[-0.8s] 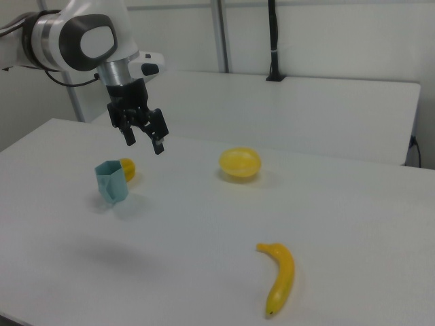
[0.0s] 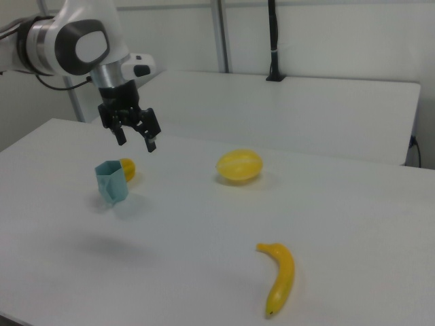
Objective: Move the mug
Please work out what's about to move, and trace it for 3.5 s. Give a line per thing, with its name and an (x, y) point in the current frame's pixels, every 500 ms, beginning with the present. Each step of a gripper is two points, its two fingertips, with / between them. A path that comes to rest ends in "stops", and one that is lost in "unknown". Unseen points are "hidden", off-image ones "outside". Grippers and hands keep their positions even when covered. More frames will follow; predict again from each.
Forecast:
teal mug: (111, 181) (111, 181) (111, 181) (111, 181) (115, 179) (123, 181) (131, 197) (139, 212)
gripper: (152, 151)/(125, 144) (115, 164)/(86, 162) (118, 189)/(91, 188) (110, 193)/(96, 193) (107, 194)/(100, 194) (121, 193)/(114, 192) (128, 226)/(120, 224) (136, 225)/(111, 219)

